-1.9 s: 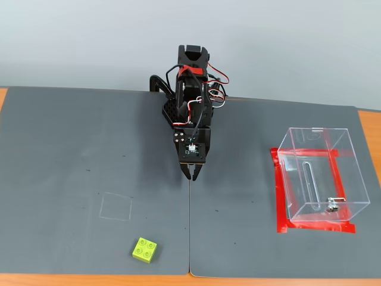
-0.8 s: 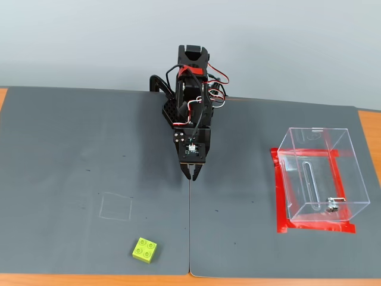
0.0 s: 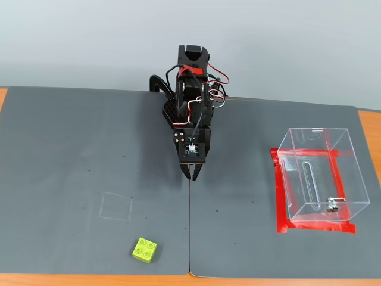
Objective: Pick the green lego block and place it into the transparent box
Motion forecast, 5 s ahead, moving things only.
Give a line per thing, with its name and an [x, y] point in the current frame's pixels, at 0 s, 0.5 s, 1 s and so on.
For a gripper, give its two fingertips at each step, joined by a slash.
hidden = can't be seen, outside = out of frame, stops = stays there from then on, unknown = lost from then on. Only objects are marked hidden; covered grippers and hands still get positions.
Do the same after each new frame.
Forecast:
gripper: [189, 181]/[189, 181] [189, 181]/[189, 181] [189, 181]/[189, 181] [189, 180]/[189, 180] [190, 177]/[190, 177] [173, 178]/[173, 178] [158, 193]/[141, 188] [151, 213]/[119, 205] [155, 234]/[121, 227] [150, 249]/[117, 242] [157, 259]/[124, 256]

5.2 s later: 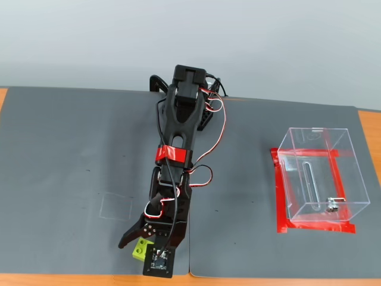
green lego block: [145, 250] [145, 250] [145, 250] [145, 250] [145, 250] [145, 250] [145, 250] [173, 251] [252, 218] [292, 189] [319, 163]
gripper: [162, 260]/[130, 257] [161, 257]/[129, 253] [157, 252]/[125, 248] [155, 252]/[123, 247] [154, 255]/[128, 251] [154, 255]/[141, 253] [154, 255]/[142, 253] [173, 260]/[160, 259] [247, 230]/[235, 234] [331, 171]/[325, 179] [347, 142]/[344, 151]

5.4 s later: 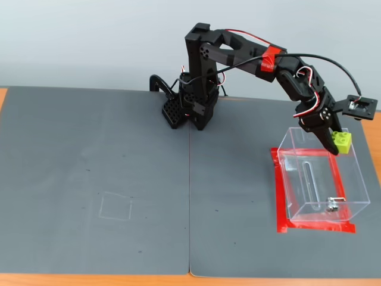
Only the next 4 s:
green lego block: [341, 142] [334, 188] [331, 206] stops
gripper: [342, 144]/[340, 152] [342, 144]/[338, 159] [335, 150]/[333, 154] [289, 164]/[289, 164] [214, 173]/[213, 173] [196, 181]/[196, 181] [191, 181]/[191, 181] stops

